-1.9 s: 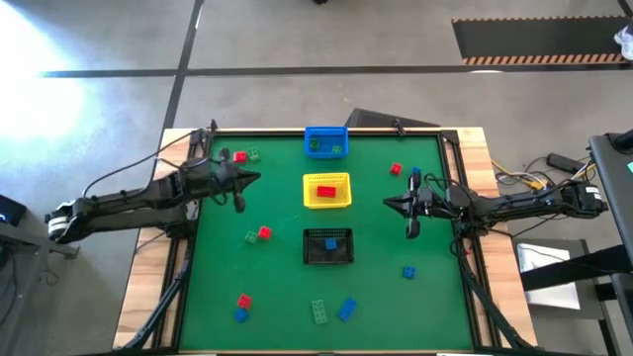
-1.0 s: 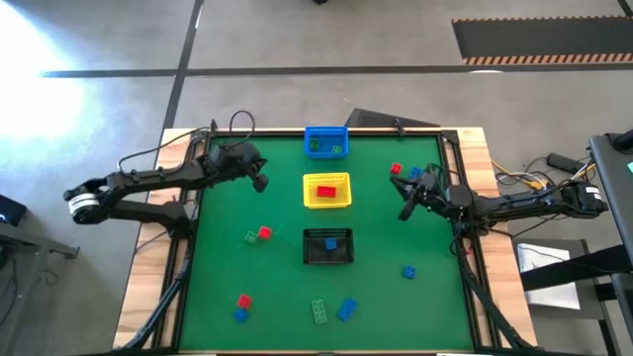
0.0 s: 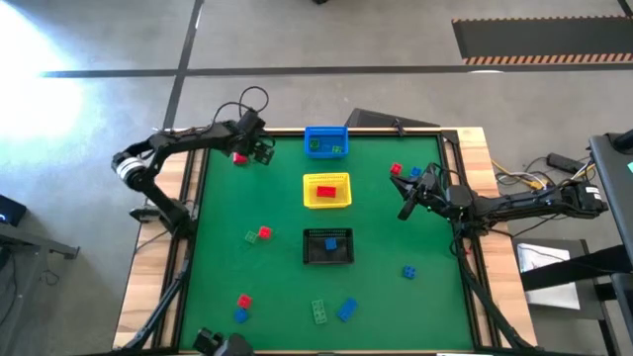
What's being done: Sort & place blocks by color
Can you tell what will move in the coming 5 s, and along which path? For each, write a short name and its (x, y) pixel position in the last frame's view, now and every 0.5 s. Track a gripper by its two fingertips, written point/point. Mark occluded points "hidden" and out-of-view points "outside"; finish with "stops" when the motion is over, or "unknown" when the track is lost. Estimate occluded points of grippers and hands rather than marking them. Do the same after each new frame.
green block: (253, 154) (253, 154) (253, 154) hidden hidden hidden hidden hidden hidden (259, 188) hidden
robot's left gripper: (250, 147)/(262, 153) (255, 147)/(267, 153) (253, 147)/(261, 156) (254, 147)/(262, 156) (252, 151)/(259, 161) (247, 146)/(254, 156) (248, 151)/(255, 160) (259, 154)/(263, 159) (264, 166)/(267, 169) (254, 179)/(262, 186) (254, 180)/(267, 188)

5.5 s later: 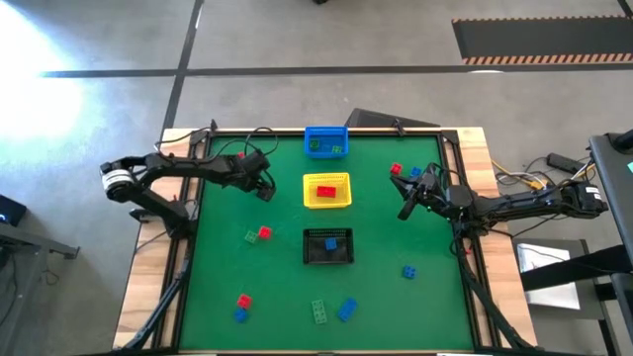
robot's left gripper: (256, 184)/(267, 190) (288, 157)/(292, 161) (319, 134)/(323, 138) (320, 139)/(327, 145) (318, 141)/(323, 148) (297, 171)/(298, 173) (285, 176)/(285, 178) stops
robot's right gripper: (392, 177)/(392, 177) (392, 177)/(392, 177) (392, 177)/(392, 177) (392, 177)/(392, 177) (392, 177)/(392, 177) (393, 174)/(393, 174) (391, 165)/(392, 164) (392, 168)/(402, 165) (392, 166)/(406, 163) (392, 167)/(402, 165) (388, 171)/(399, 168)

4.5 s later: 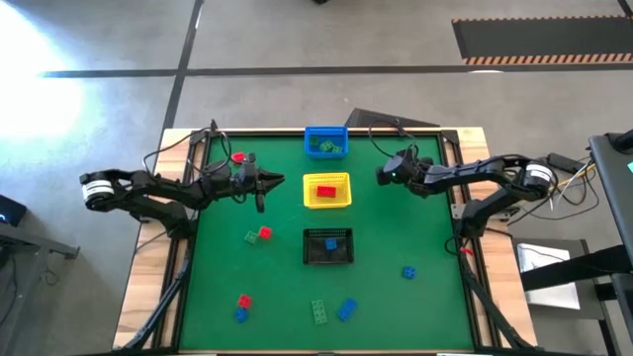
red block: hidden hidden (380, 182) (376, 185) (377, 185) (376, 186) (352, 189) (321, 198) (318, 192) (324, 183) (326, 185)
robot's right gripper: (392, 167)/(402, 165) (388, 171)/(399, 168) (378, 181)/(387, 171) (372, 184)/(382, 177) (372, 189)/(383, 184) (371, 189)/(377, 186) (348, 192)/(352, 187) (319, 201)/(322, 194) (315, 197)/(318, 190) (325, 187)/(328, 180) (326, 188)/(329, 180)

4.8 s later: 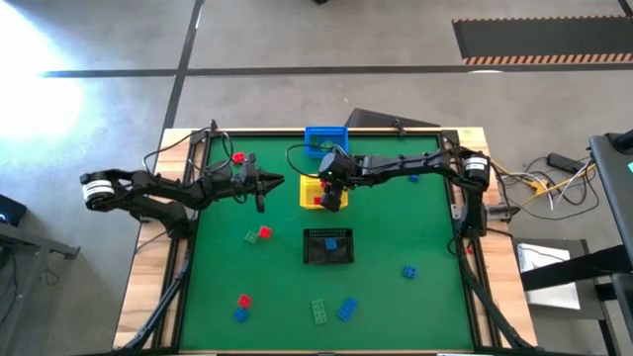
robot's left gripper: (285, 178)/(285, 180) (285, 178)/(285, 180) (285, 178)/(285, 179) (286, 180)/(286, 182) (288, 181)/(288, 183) (291, 188)/(291, 190) (295, 200)/(295, 202) (286, 213)/(286, 216) (270, 230)/(270, 237) (260, 264)/(258, 273) (252, 292)/(250, 300)
robot's right gripper: (325, 187)/(328, 180) (327, 186)/(331, 177) (332, 191)/(334, 184) (347, 186)/(347, 186) (363, 184)/(363, 184) (371, 189)/(371, 189) stops

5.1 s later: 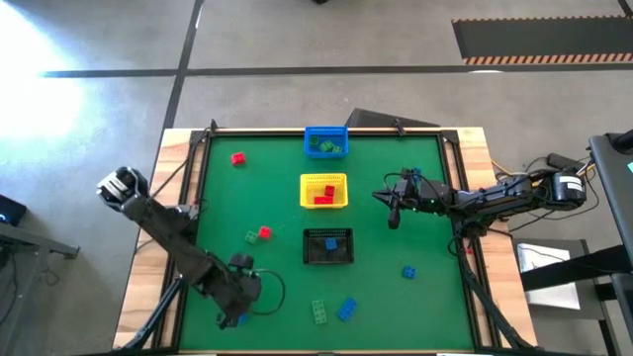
blue block: (241, 315) (241, 315) (241, 315) hidden hidden hidden hidden (273, 284) (316, 244) (327, 222) (334, 218)
robot's left gripper: (250, 296)/(247, 305) (234, 307)/(236, 324) (237, 306)/(243, 322) (239, 312)/(244, 328) (236, 308)/(241, 325) (238, 310)/(242, 327) (238, 313)/(238, 322) (280, 277)/(280, 286) (319, 242)/(320, 251) (330, 220)/(332, 228) (336, 215)/(338, 222)

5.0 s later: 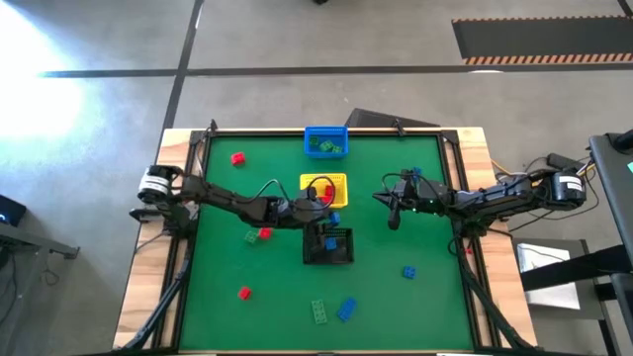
blue block: (334, 218) (335, 215) (335, 218) (332, 242) (328, 250) (323, 255) stops
robot's left gripper: (336, 215)/(338, 222) (338, 210)/(340, 218) (339, 218)/(340, 226) (333, 244)/(333, 252) (330, 245)/(330, 256) (332, 240)/(331, 252) (317, 225)/(317, 228) (297, 205)/(297, 205) stops
robot's right gripper: (373, 194)/(373, 194) (373, 194)/(373, 194) (373, 194)/(373, 194) (373, 194)/(373, 194) (373, 195)/(373, 194) (373, 195)/(373, 195) (374, 193)/(374, 193) (373, 183)/(373, 183) (394, 175)/(403, 171) (407, 175)/(422, 176) (408, 178)/(422, 179)

